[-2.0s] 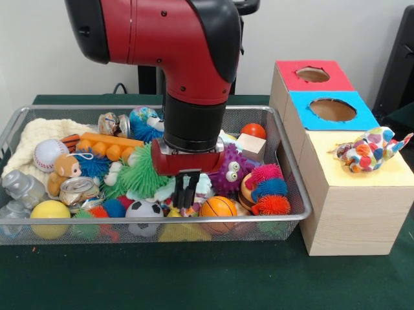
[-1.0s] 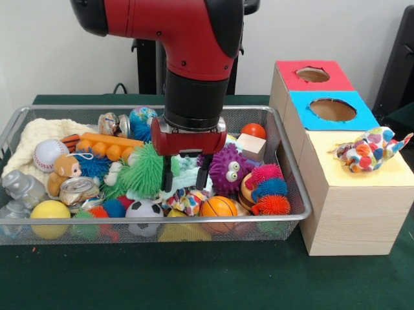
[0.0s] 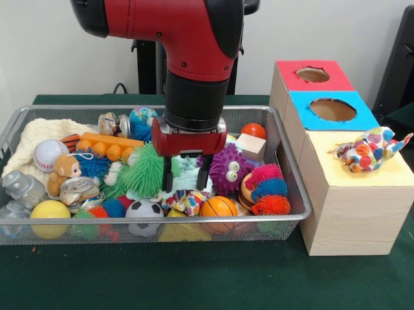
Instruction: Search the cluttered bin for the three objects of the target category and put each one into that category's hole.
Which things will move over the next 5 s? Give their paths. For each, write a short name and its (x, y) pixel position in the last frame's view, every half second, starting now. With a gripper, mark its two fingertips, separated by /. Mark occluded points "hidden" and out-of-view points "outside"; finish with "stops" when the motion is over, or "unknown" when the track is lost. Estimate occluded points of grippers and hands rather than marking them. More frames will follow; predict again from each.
polka-dot crumpled paper: (186, 202) (186, 202) (187, 204) (186, 204) (183, 206) (183, 209) (185, 209) (184, 192) (185, 163) (195, 140) (230, 116)
mint green cloth: (186, 173) (186, 173) (188, 175) (188, 175) (187, 177) (186, 179) (186, 179) (189, 169) (187, 160) (188, 153) (204, 140)
small orange basketball: (218, 215) (218, 215) (219, 216) (218, 216) (217, 216) (222, 209) (228, 205) (232, 203) stops
purple spiky toy: (226, 170) (226, 170) (226, 170) (226, 170) (227, 169) (227, 169) (227, 169) (228, 166) (230, 165) (232, 165) (235, 162)
gripper: (194, 190)/(170, 193) (195, 193)/(171, 196) (202, 207)/(177, 211) (200, 207)/(176, 210) (194, 209)/(170, 211) (185, 215)/(171, 217) (179, 216)/(179, 216) (183, 198)/(183, 198) (192, 149)/(192, 149) (196, 131)/(196, 131) (231, 110)/(231, 110)

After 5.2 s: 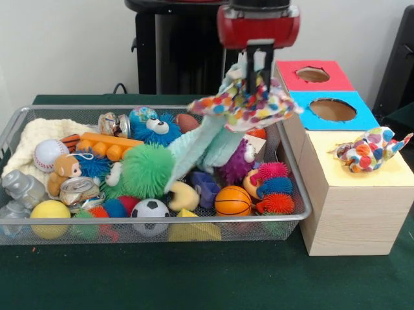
polka-dot crumpled paper: (250, 105) (291, 84) (300, 76) (275, 81) (245, 96) (219, 116) (254, 123) (280, 136) (248, 125) (217, 120) (206, 130)
mint green cloth: (214, 133) (249, 129) (257, 124) (248, 126) (226, 141) (197, 162) (227, 169) (243, 170) (230, 157) (212, 150) (205, 153)
purple spiky toy: (237, 160) (247, 157) (251, 157) (258, 153) (260, 150) (256, 150) (254, 151) hidden hidden (230, 161) (229, 162)
green spiky toy: (148, 170) (166, 186) stops
gripper: (247, 100)/(247, 100) (294, 71)/(294, 71) (310, 63)/(310, 63) (291, 63)/(291, 63) (231, 82)/(231, 82) (210, 94)/(210, 94) (255, 105)/(255, 105) (285, 123)/(285, 123) (263, 116)/(263, 116) (225, 113)/(225, 113) (198, 121)/(198, 121)

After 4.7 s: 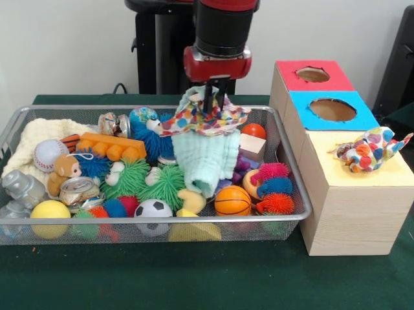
polka-dot crumpled paper: (207, 119) (205, 137) (205, 149) (212, 148) (212, 149) (215, 147) (221, 145) (224, 143) (228, 142) (228, 139) (224, 144)
mint green cloth: (206, 149) (204, 157) (204, 162) (204, 163) (204, 163) (206, 162) (207, 161) (206, 160) (206, 160) (204, 156) (203, 158)
gripper: (210, 113)/(210, 113) (195, 135)/(195, 135) (205, 153)/(205, 153) (221, 156)/(198, 159) (223, 157)/(200, 160) (231, 156)/(208, 159) (247, 150)/(222, 155) (248, 149)/(248, 149) (253, 147)/(253, 147) (270, 123)/(270, 123) (284, 86)/(284, 86)

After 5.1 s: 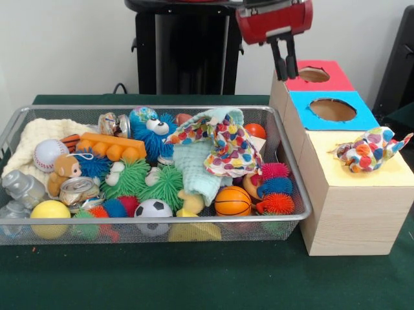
gripper: (286, 80)/(286, 80) (305, 61)/(305, 61) (324, 63)/(324, 63) (299, 81)/(293, 82) (271, 99)/(246, 101) (252, 100)/(228, 101) (248, 114)/(224, 114) (236, 135)/(213, 136) (235, 139)/(212, 139) (236, 139)/(214, 140) (227, 147)/(225, 147)

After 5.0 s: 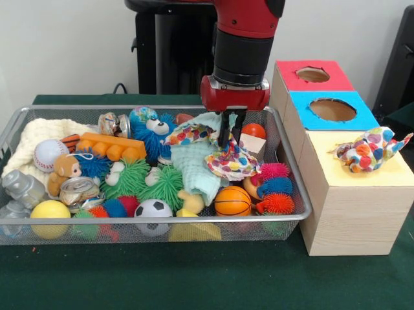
polka-dot crumpled paper: (222, 153) (217, 154) (237, 130) (288, 110) (328, 102) (318, 106) (311, 114) (336, 123) (360, 125) (374, 122) (380, 120)
mint green cloth: (201, 160) (197, 161) (205, 157) (227, 153) (253, 155) (248, 156) (243, 160) (249, 164) (257, 165) (259, 169) (247, 177)
purple spiky toy: hidden hidden (228, 161) (223, 153) (219, 147) (219, 147) (218, 147) (215, 146) stops
gripper: (227, 148)/(227, 148) (223, 146)/(223, 146) (238, 116)/(238, 116) (288, 88)/(288, 88) (318, 86)/(318, 86) (305, 90)/(305, 90) (293, 101)/(293, 101) (321, 112)/(321, 112) (353, 108)/(353, 108) (374, 102)/(374, 102) (395, 103)/(395, 103)

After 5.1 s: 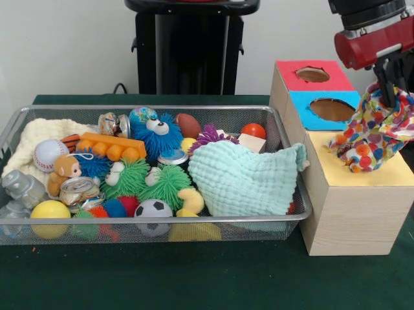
polka-dot crumpled paper: (382, 120) (378, 130) (362, 136) (353, 134) (351, 117) (352, 89) (358, 71) (365, 60) (371, 55) (371, 66) (369, 95)
polka-dot crumpled paper: (369, 150) (365, 151) (360, 155) (358, 157) (358, 153) stops
gripper: (395, 103)/(395, 103) (383, 129)/(383, 129) (354, 147)/(354, 147) (342, 139)/(342, 139) (340, 114)/(340, 114) (347, 83)/(347, 83) (354, 61)/(354, 61) (366, 51)/(366, 51) (382, 43)/(382, 43) (382, 54)/(382, 54) (375, 83)/(375, 83)

